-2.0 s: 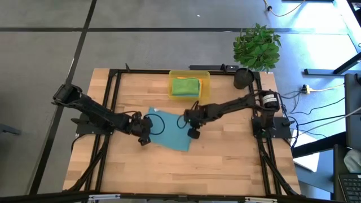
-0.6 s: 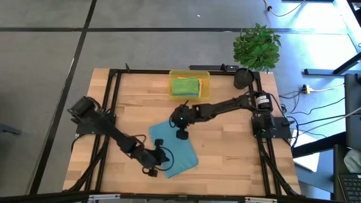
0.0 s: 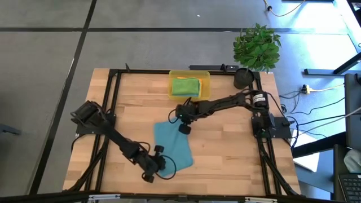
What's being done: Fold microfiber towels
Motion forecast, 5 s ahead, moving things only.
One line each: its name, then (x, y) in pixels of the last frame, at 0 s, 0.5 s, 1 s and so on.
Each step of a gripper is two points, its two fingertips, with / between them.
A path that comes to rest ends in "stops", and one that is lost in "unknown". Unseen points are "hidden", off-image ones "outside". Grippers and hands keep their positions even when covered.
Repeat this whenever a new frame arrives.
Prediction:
blue microfiber towel: (173, 147) (173, 141) stops
robot's left gripper: (164, 167)/(164, 167) (160, 159)/(159, 161) (158, 162)/(155, 166) (159, 161)/(156, 165) (162, 161)/(158, 165) (160, 163)/(159, 164) stops
robot's right gripper: (184, 120)/(184, 119) (188, 120)/(189, 120) (188, 118)/(189, 118) (188, 118)/(188, 118) (188, 119)/(188, 118) (188, 119)/(188, 118) (187, 122)/(187, 122) (191, 151)/(191, 147) (193, 164)/(190, 156) (191, 166)/(189, 159) (190, 166)/(188, 161)

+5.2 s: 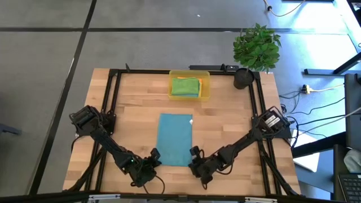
blue microfiber towel: (174, 140) (171, 146) (169, 148) (168, 142) (168, 137) (168, 134) stops
robot's left gripper: (159, 163)/(159, 163) (156, 173)/(156, 173) (154, 167)/(154, 167) (153, 148)/(153, 148) (157, 129)/(157, 129) (157, 122)/(157, 122) (157, 114)/(158, 117) (158, 130)/(158, 135) (169, 148)/(168, 152) (182, 143)/(180, 150) (181, 141)/(181, 146)
robot's right gripper: (189, 164)/(189, 163) (185, 171)/(185, 170) (182, 166)/(182, 166) (182, 144)/(182, 144) (183, 127)/(183, 127) (184, 124)/(184, 124) (184, 124)/(185, 119) (183, 135)/(185, 129) (183, 133)/(184, 128) stops

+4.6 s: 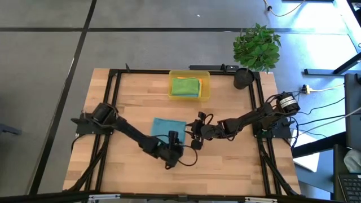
blue microfiber towel: (168, 133) (168, 133) (168, 136) (162, 147) (159, 150) (157, 150) (157, 150) (163, 148) (170, 145) (170, 147) (164, 148)
robot's left gripper: (182, 143)/(181, 150) (181, 141)/(180, 144) (176, 152)/(176, 152) (166, 168)/(166, 168) (163, 165)/(163, 165) (162, 161)/(162, 161) (163, 160)/(163, 160) (168, 149)/(168, 149) (176, 141)/(176, 141) (162, 162)/(162, 162) (154, 162)/(154, 162)
robot's right gripper: (185, 131)/(186, 126) (185, 131)/(186, 126) (187, 140)/(187, 134) (189, 150)/(188, 145) (181, 160)/(179, 152) (177, 163)/(175, 153) (177, 158)/(176, 156) (183, 138)/(183, 138) (196, 129)/(196, 128) (185, 164)/(185, 163) (176, 162)/(176, 162)

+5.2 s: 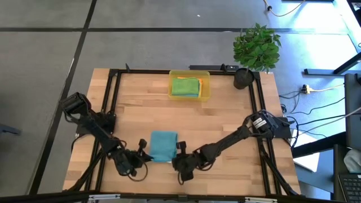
blue microfiber towel: (163, 147) (164, 142) (165, 136) (166, 152) (168, 148) (170, 145) (174, 142) (176, 141) (177, 141) (177, 143) (177, 145)
robot's left gripper: (153, 160)/(153, 160) (153, 158)/(153, 158) (155, 150)/(155, 150) (155, 162)/(155, 162) (154, 144)/(154, 144) (157, 144)/(156, 146) (157, 143)/(157, 147) (159, 128)/(160, 132) (168, 131)/(168, 134) (166, 144)/(165, 147) (163, 157)/(161, 160)
robot's right gripper: (174, 162)/(174, 161) (174, 156)/(174, 156) (174, 146)/(174, 146) (176, 164)/(176, 164) (175, 143)/(175, 142) (180, 143)/(180, 143) (182, 142)/(182, 142) (186, 140)/(187, 140) stops

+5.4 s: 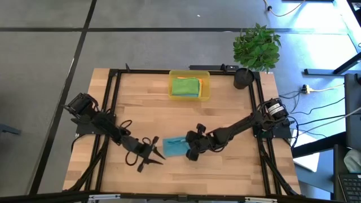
robot's left gripper: (165, 160)/(163, 163) (168, 147)/(167, 151) (168, 143)/(167, 147) (167, 136)/(167, 140) (164, 152)/(163, 155) (169, 150)/(166, 156) (168, 142)/(166, 148) (167, 142)/(165, 148) (169, 142)/(166, 149) (168, 145)/(167, 146) (168, 145)/(168, 145)
robot's right gripper: (187, 141)/(187, 141) (185, 142)/(187, 137) (181, 145)/(183, 138) (182, 143)/(184, 138) (182, 143)/(184, 138) (182, 144)/(183, 139) (182, 145)/(183, 140) (182, 145)/(184, 140) (182, 145)/(184, 140) (182, 145)/(183, 140) (183, 157)/(184, 149)

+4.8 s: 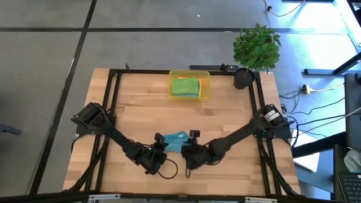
blue microfiber towel: (175, 142) (176, 140) (177, 139) (178, 129) (181, 106) (183, 82) (184, 83) stops
robot's left gripper: (168, 145)/(168, 145) (169, 144)/(169, 144) (170, 144)/(170, 144) (170, 144)/(170, 144) (173, 121)/(173, 121) (176, 83)/(176, 83) (177, 70)/(177, 70) (177, 77)/(177, 77) (177, 85)/(177, 86) (175, 87)/(174, 92) (168, 73)/(169, 79)
robot's right gripper: (183, 147)/(184, 141) (185, 159)/(185, 147) (185, 149)/(186, 139) (186, 141)/(186, 140) (190, 122)/(191, 122) (194, 85)/(195, 85) (196, 68)/(197, 68) (195, 75)/(195, 75) (192, 89)/(193, 87) (196, 94)/(197, 87) (199, 86)/(201, 81)

